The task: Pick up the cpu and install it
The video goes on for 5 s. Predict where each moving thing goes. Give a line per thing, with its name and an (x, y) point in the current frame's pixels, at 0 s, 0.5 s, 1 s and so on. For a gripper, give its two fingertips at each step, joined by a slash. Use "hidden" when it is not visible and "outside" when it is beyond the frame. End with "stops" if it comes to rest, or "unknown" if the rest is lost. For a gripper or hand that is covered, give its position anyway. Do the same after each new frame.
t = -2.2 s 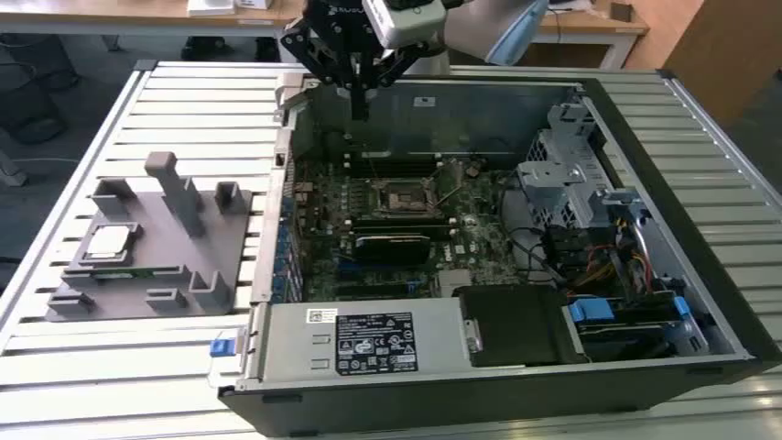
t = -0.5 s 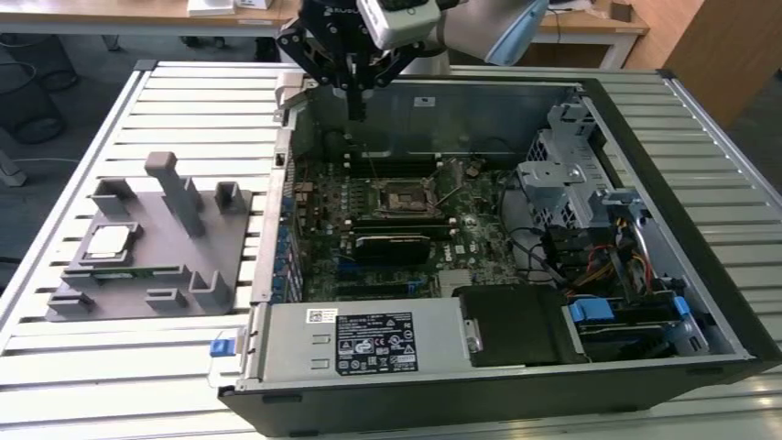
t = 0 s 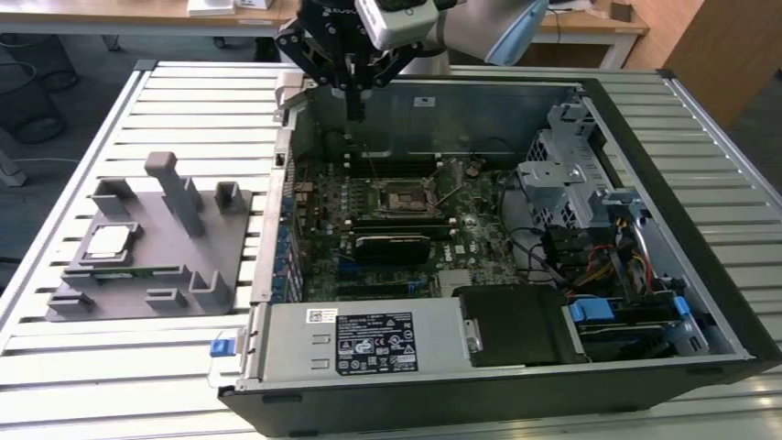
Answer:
gripper: (356, 125)/(355, 125) (355, 125)/(354, 125) (354, 125)/(353, 125) (353, 126)/(352, 126) (352, 126)/(351, 126) (350, 126)/(349, 126) (347, 126)/(346, 126) (344, 127)/(343, 127) (340, 127)/(340, 127) stops

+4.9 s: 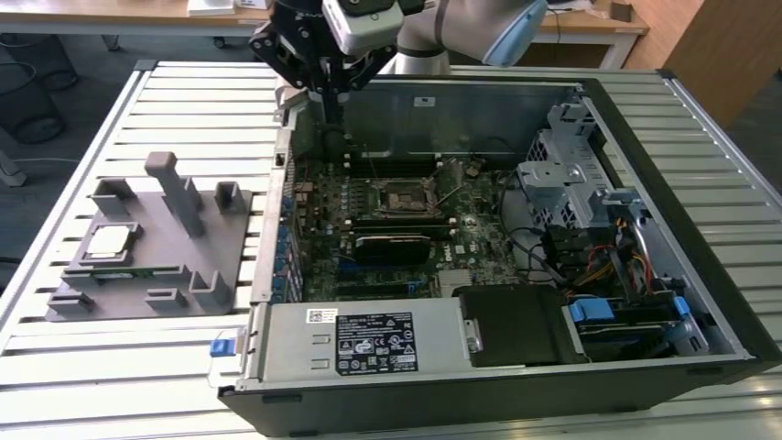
gripper: (335, 127)/(334, 127) (333, 128)/(332, 128) (331, 128)/(330, 128) (329, 128)/(328, 128) (327, 129)/(326, 129) (324, 129)/(323, 129) (320, 130)/(320, 130) (316, 130)/(316, 130) (313, 130)/(312, 130) (308, 131)/(308, 131) (304, 131)/(304, 131)

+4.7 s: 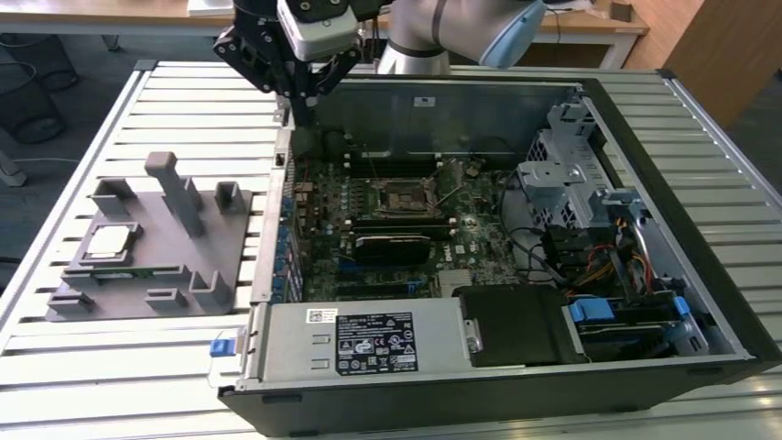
gripper: (307, 131)/(306, 131) (302, 131)/(302, 131) (296, 130)/(296, 130) (291, 130)/(290, 130) (284, 131)/(284, 131) (279, 131)/(278, 131) (274, 132)/(274, 132) (269, 133)/(268, 133) (265, 133)/(264, 133) (259, 134)/(259, 134) (253, 134)/(252, 134)

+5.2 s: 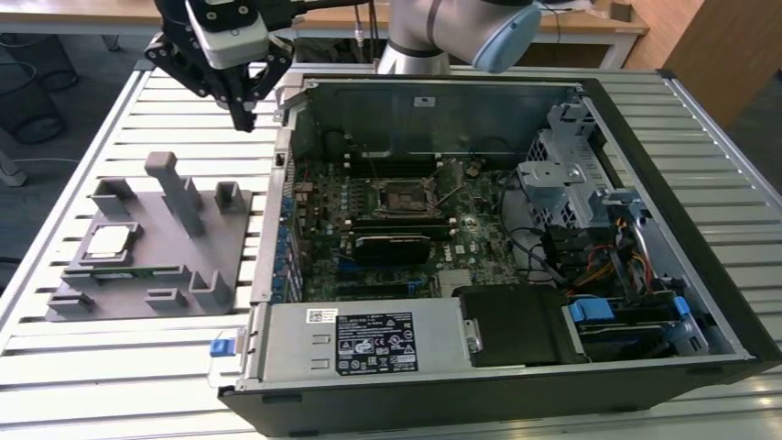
gripper: (250, 135)/(250, 135) (243, 135)/(242, 135) (237, 136)/(236, 136) (230, 136)/(229, 136) (224, 137)/(223, 137) (218, 138)/(217, 138) (212, 138)/(212, 138) (207, 139)/(207, 139) (203, 139)/(202, 139) (198, 140)/(197, 140) (194, 141)/(193, 141)

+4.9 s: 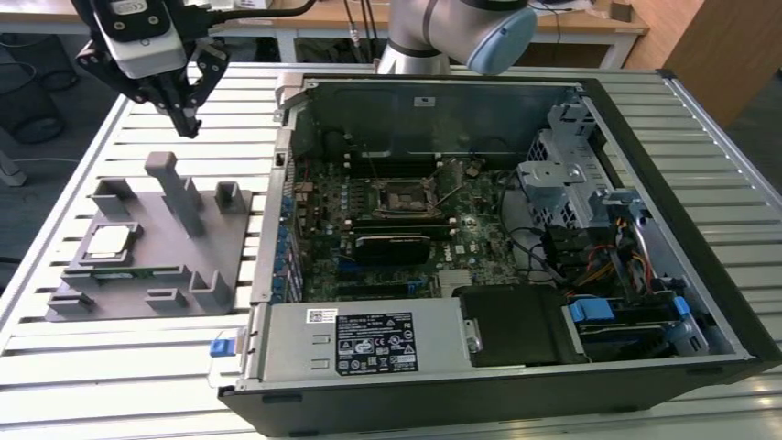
gripper: (194, 140)/(194, 140) (191, 141)/(190, 141) (186, 142)/(186, 142) (183, 143)/(182, 143) (179, 143)/(179, 143) (176, 144)/(175, 144) (172, 145)/(171, 145) (168, 145)/(167, 145) (164, 146)/(164, 146) (161, 146)/(160, 146) (157, 147)/(156, 147)

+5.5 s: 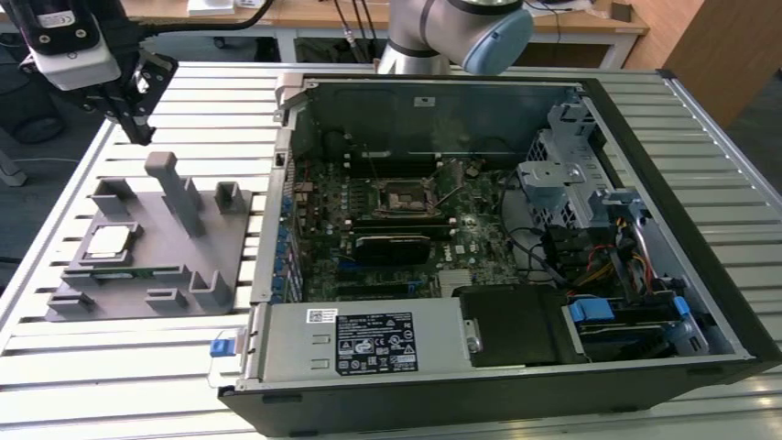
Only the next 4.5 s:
gripper: (150, 147)/(149, 147) (140, 148)/(140, 148) (129, 150)/(128, 149) (117, 155)/(116, 155) (109, 159)/(108, 159) (98, 161)/(97, 161) (77, 163)/(77, 163) (58, 164)/(58, 164) stops

